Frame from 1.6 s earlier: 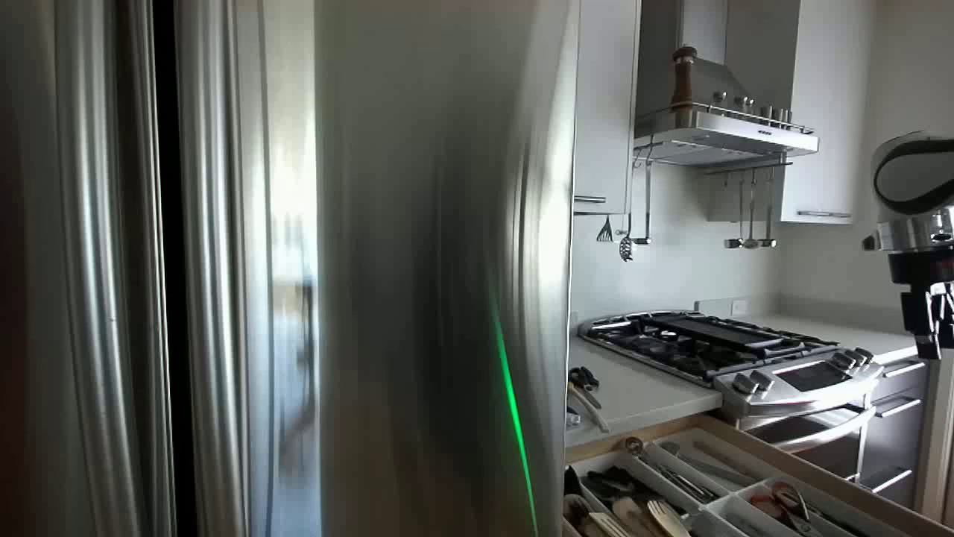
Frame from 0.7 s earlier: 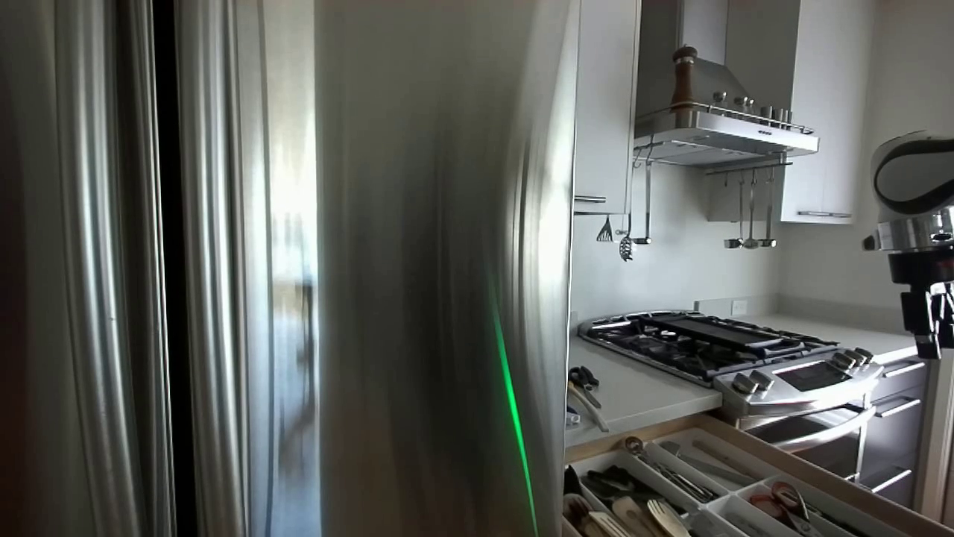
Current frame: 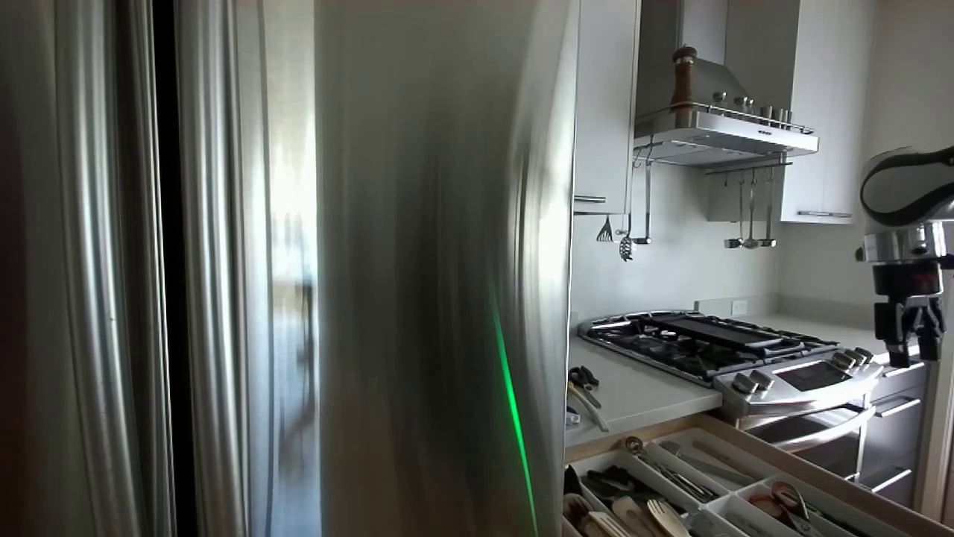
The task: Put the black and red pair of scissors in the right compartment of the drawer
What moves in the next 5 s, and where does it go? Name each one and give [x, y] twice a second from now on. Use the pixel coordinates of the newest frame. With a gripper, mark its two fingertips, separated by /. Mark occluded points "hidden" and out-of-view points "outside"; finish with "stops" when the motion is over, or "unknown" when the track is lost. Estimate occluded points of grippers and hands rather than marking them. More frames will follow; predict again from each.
black and red scissors: [786, 509] [786, 509] [786, 509] [786, 509] [786, 509] [786, 509] [786, 509] [784, 504] [779, 480] [768, 448] [748, 437]
gripper: [929, 360]/[902, 368] [892, 417]/[844, 415] [871, 455]/[820, 450] [869, 457]/[818, 452] [846, 469]/[797, 464] [831, 487]/[785, 481] [808, 496]/[783, 493] [797, 499]/[790, 498] [800, 477]/[795, 476] [790, 444]/[785, 442] [771, 438]/[767, 437]

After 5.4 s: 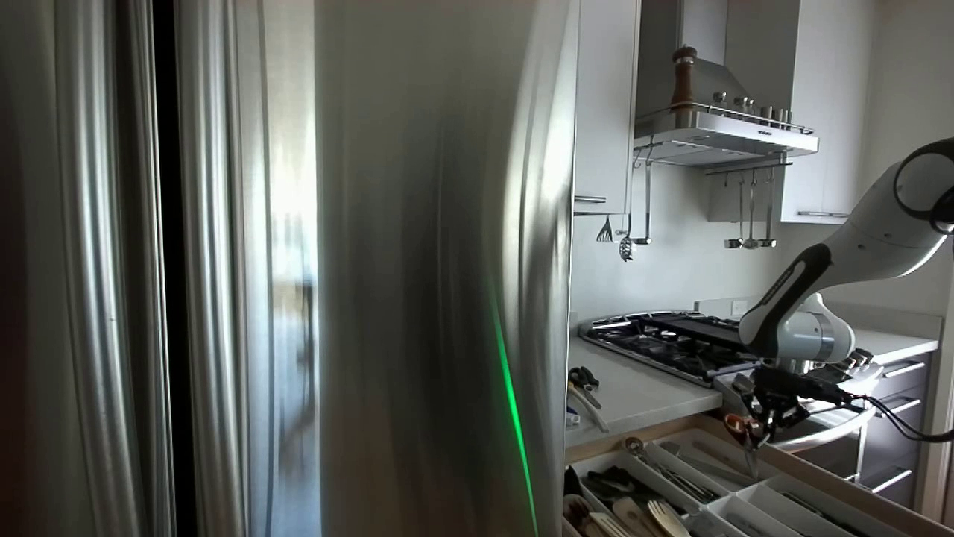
black and red scissors: [744, 437] [728, 431] [720, 434] [720, 447] [717, 454] stops
gripper: [769, 438]/[765, 437] [753, 432]/[748, 430] [745, 433]/[741, 432] [742, 435]/[731, 432] [742, 437]/[709, 429] [733, 439]/[695, 430] [735, 444]/[697, 435] [724, 450]/[688, 441] [720, 452]/[686, 441] [741, 441]/[704, 433] [755, 434]/[715, 429]

